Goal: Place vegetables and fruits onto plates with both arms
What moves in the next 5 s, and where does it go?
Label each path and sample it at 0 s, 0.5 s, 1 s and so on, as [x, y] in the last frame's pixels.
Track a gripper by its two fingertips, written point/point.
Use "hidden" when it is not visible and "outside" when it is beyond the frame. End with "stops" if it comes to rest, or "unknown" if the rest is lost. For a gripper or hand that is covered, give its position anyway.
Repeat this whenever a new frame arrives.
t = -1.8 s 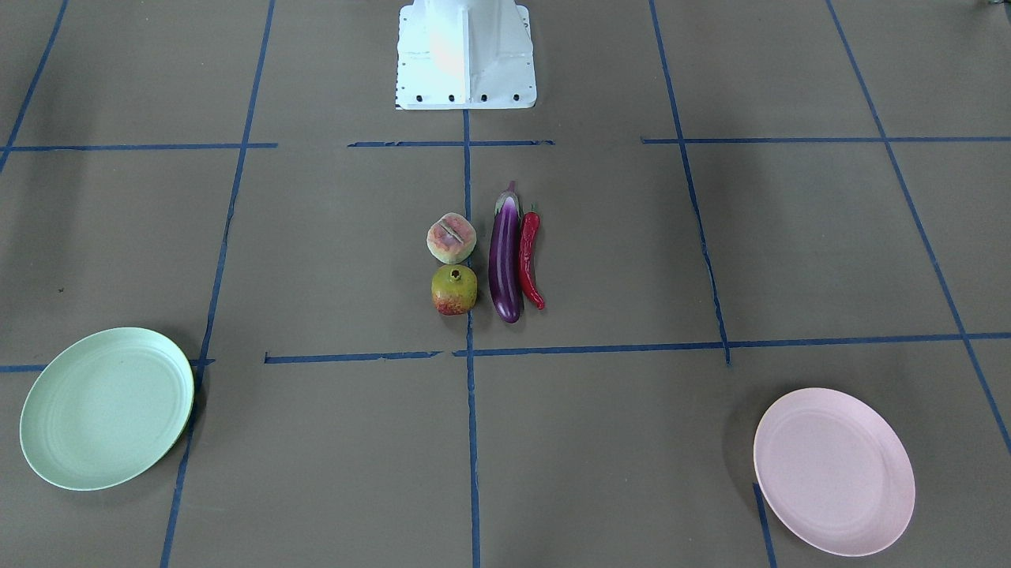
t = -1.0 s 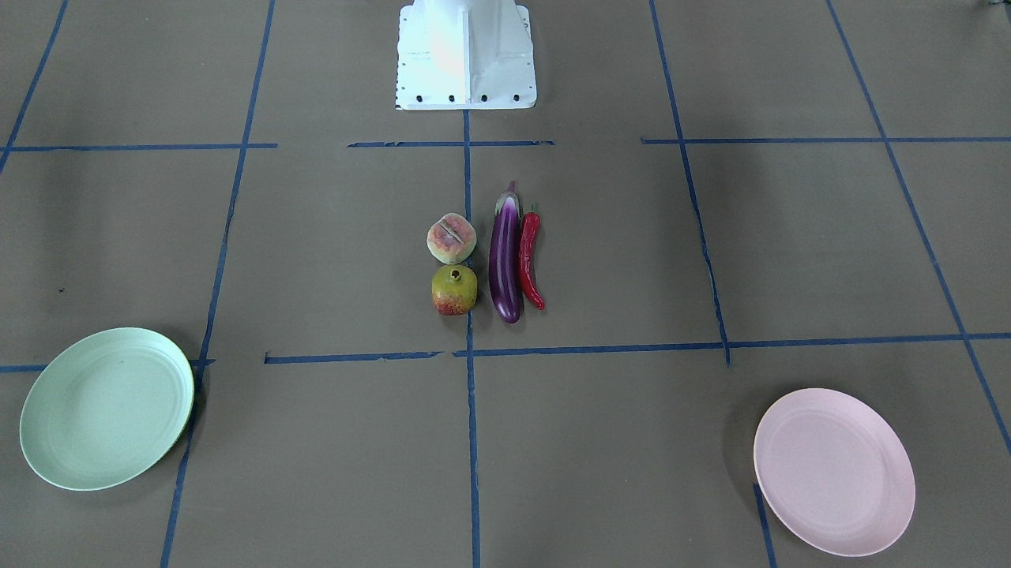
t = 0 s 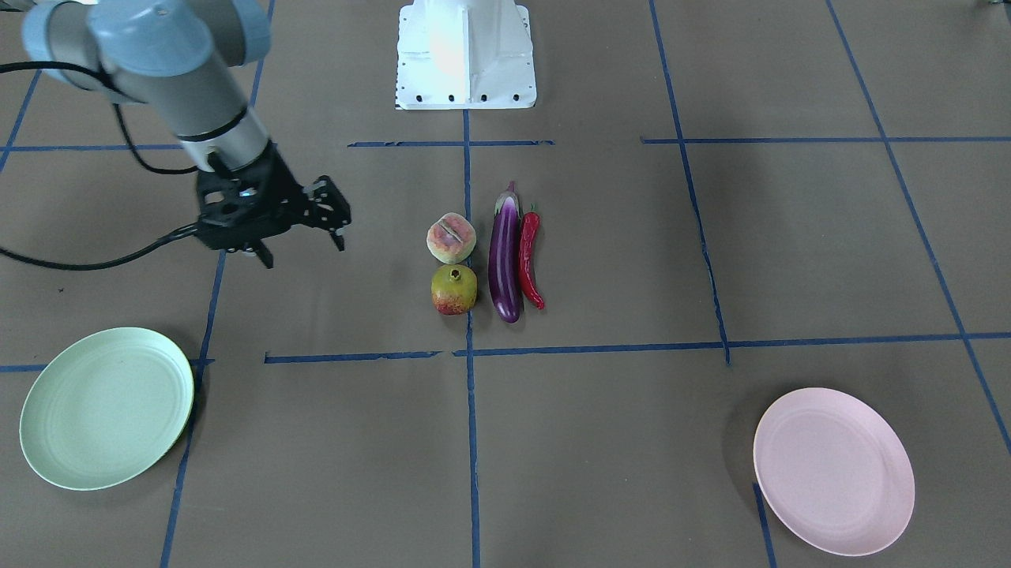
pink peach: [452, 238] [452, 238] [452, 238] [452, 238] [451, 238] [450, 238] [348, 271] [242, 305] [169, 343] [112, 380] [110, 379]
robot's right gripper: [341, 248]/[276, 264] [430, 232]/[370, 242] [467, 237]/[411, 246] [478, 236]/[423, 244] [474, 244]/[421, 251] [474, 243]/[428, 250] [452, 228]/[401, 234] [304, 286]/[245, 300] [166, 361]/[107, 384] [140, 373]/[78, 399] [152, 366]/[78, 394]

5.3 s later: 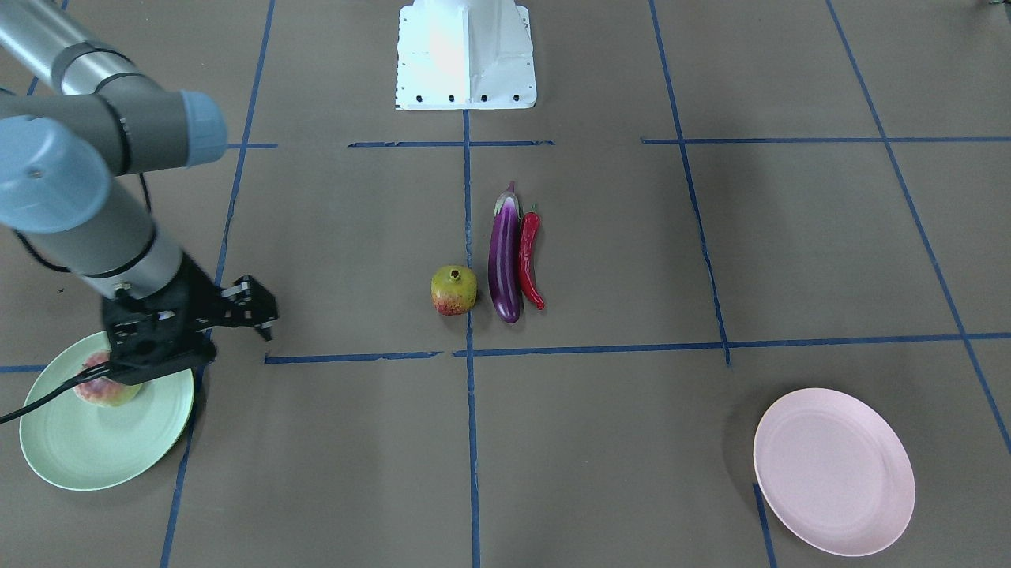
green-red pomegranate: [453, 289] [453, 289] [453, 289] [440, 301] [423, 317] [405, 332] [268, 384] [144, 421] [113, 431] stops
robot's right gripper: [262, 336]/[190, 357] [463, 289]/[400, 299] [492, 286]/[433, 292] [485, 288]/[429, 293] [479, 292]/[431, 296] [441, 325]/[390, 332] [221, 396]/[164, 415] [129, 414]/[71, 438] [106, 419]/[28, 450] outside outside

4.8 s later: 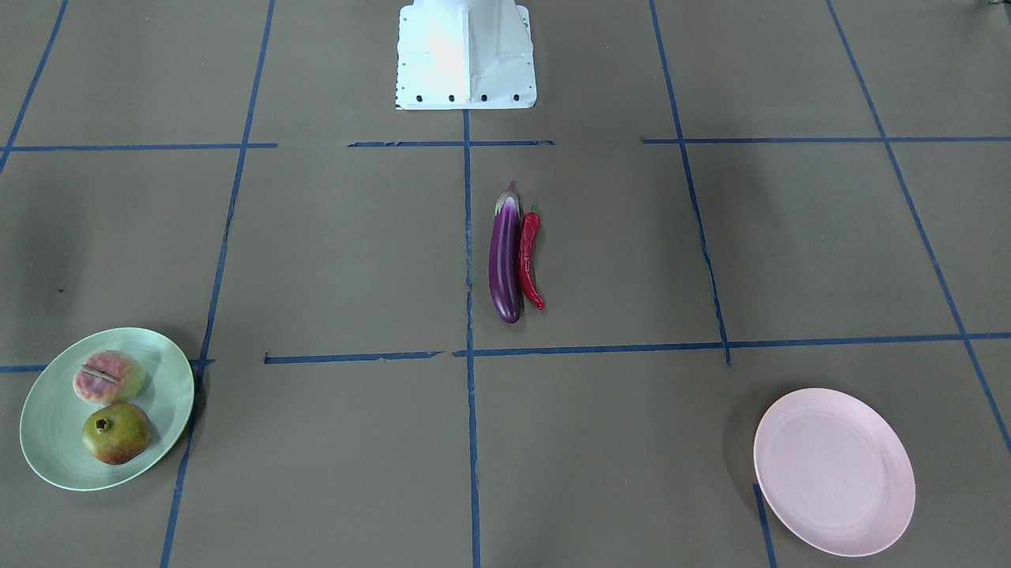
purple eggplant: [505, 256] [505, 256] [505, 256] [505, 256] [505, 256] [504, 256] [500, 256] [495, 256] [508, 266] [611, 328] [731, 395]
robot's left gripper: outside outside [895, 279]/[831, 257] [663, 265]/[605, 251] [538, 267]/[480, 265] [514, 278]/[458, 280] [515, 283]/[465, 285] [502, 286]/[480, 287] [497, 286]/[477, 286] [568, 342]/[545, 345] [783, 462]/[756, 464]

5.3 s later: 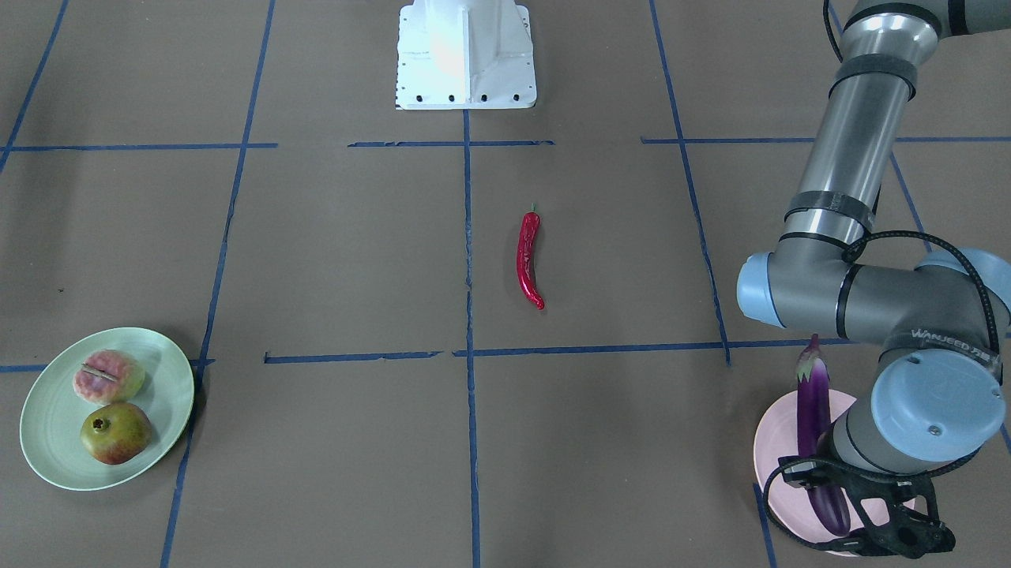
purple eggplant: [818, 442] [808, 444] [798, 447] stops
red chili pepper: [528, 260] [528, 260] [528, 260] [528, 260] [528, 260] [528, 260] [544, 272] [680, 362] [815, 452] [842, 474] [855, 487]
robot's left gripper: [833, 494]/[806, 495] [828, 501]/[781, 500] [821, 486]/[746, 484] [694, 346]/[627, 343] [579, 257]/[524, 248] [556, 233]/[506, 222] [537, 232]/[520, 228] [581, 277]/[564, 276] [784, 404]/[764, 407] [864, 458]/[829, 458] [925, 445]/[849, 435]

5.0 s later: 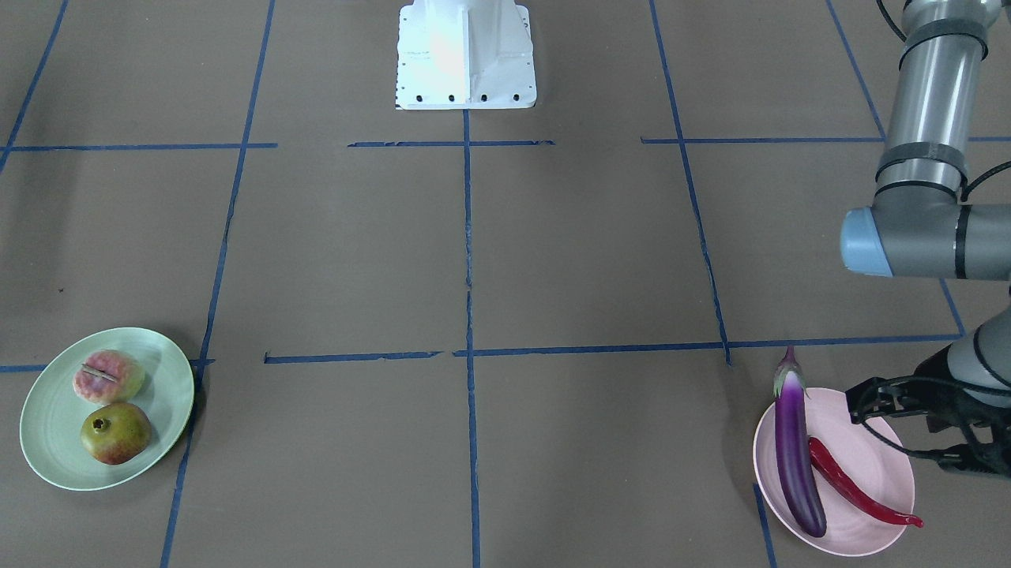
robot's left gripper: [932, 441]/[856, 431] outside/[958, 329] outside outside outside outside stops

